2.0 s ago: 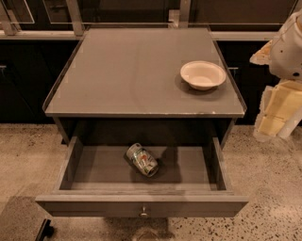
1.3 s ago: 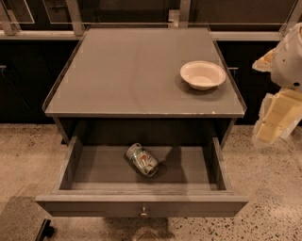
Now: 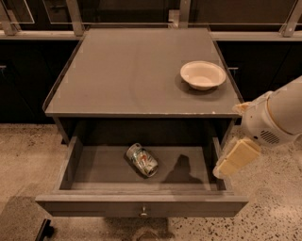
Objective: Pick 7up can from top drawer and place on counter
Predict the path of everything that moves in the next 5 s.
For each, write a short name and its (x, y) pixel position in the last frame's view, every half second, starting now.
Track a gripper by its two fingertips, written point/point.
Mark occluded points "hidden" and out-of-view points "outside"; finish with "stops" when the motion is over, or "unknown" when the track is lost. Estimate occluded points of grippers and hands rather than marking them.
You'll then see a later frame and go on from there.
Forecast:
robot gripper with yellow fingers: (217, 175)/(234, 108) (189, 192)/(212, 135) (178, 194)/(205, 141) (173, 192)/(200, 140) (156, 188)/(184, 139) (144, 182)/(174, 135) (147, 183)/(177, 137) (140, 179)/(171, 135) (130, 176)/(162, 135) (121, 180)/(154, 140) (116, 183)/(149, 144)

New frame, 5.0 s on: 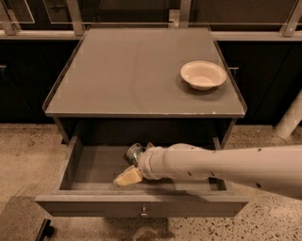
7up can: (142, 160) (141, 161) (138, 162) (137, 163) (135, 162) (131, 161) (122, 160) (127, 159) (149, 153) (140, 137) (132, 121)
robot gripper with yellow fingers: (116, 183)/(149, 144) (118, 180)/(147, 145) (121, 174)/(142, 149) (123, 171)/(141, 150) (123, 169)/(139, 150) (119, 168)/(134, 149) (110, 168)/(122, 147) (115, 169)/(125, 144) (136, 163)/(147, 137) (130, 148)/(138, 121) (123, 133)/(128, 105)

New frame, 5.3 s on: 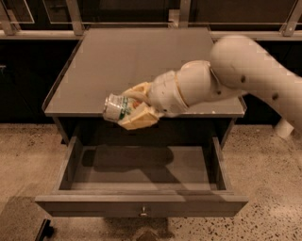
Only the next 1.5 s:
7up can: (126, 111) (122, 96) (118, 80) (118, 80)
robot gripper with yellow fingers: (119, 123)/(122, 95) (114, 106)/(118, 81) (110, 89)/(114, 67) (110, 89)/(114, 67)

